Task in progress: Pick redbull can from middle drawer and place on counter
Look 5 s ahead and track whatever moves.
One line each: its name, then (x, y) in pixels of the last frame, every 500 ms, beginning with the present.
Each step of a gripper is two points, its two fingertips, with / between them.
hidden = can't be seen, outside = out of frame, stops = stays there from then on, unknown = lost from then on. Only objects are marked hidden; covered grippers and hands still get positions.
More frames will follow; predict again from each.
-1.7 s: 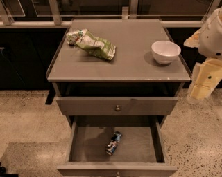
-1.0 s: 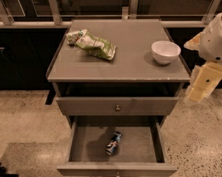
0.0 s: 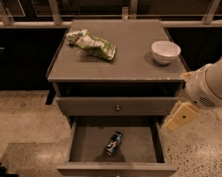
robot gripper with yellow fingers: (165, 129)/(181, 76) (155, 135)/(180, 88) (141, 141)/(172, 102) (125, 147)/(159, 118) (120, 153)/(155, 130) (118, 159)/(152, 140) (109, 162)/(143, 144) (103, 164)/(136, 146) (103, 162)/(136, 145) (101, 156)/(134, 142) (96, 150)/(129, 137)

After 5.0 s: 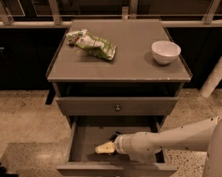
Red Bull can: (113, 143) (113, 143) (113, 143) (113, 143) (113, 143) (113, 143) (113, 143) (114, 142) (117, 142) (120, 141) (121, 142)
robot gripper with yellow fingers: (96, 150)/(129, 137) (99, 150)/(132, 137) (102, 148)/(134, 136) (99, 146)/(130, 134) (99, 145)/(130, 133) (100, 144)/(130, 133) (102, 143)/(130, 133) (105, 142)/(127, 134) (110, 140)/(126, 135) (113, 139)/(125, 136) (115, 139)/(125, 136)

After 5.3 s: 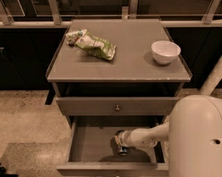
Red Bull can: (121, 143) (121, 143) (121, 141) (125, 137) (129, 137) (131, 134) (135, 130) (137, 127) (138, 125) (139, 123) (139, 111)
robot gripper with yellow fingers: (116, 139)/(125, 136) (114, 138)/(123, 134) (113, 136)/(123, 131) (117, 132)/(127, 126) (122, 130)/(132, 125) (124, 127)/(134, 122) (128, 124)/(139, 118) (129, 121)/(141, 115) (130, 118)/(142, 112) (130, 116)/(144, 109) (129, 104)/(143, 95)

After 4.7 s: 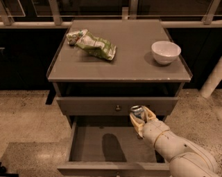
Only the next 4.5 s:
Red Bull can: (139, 122) (139, 105) (138, 88) (138, 76) (139, 75) (140, 71) (135, 62) (129, 54) (129, 51) (125, 53)
robot gripper with yellow fingers: (131, 115)/(144, 108) (128, 98)/(143, 89) (126, 82)/(142, 70) (125, 71)/(142, 57) (126, 69)/(143, 56) (127, 65)/(143, 52) (123, 56)/(138, 44) (118, 49)/(132, 37) (117, 46)/(130, 34) (114, 48)/(127, 36)

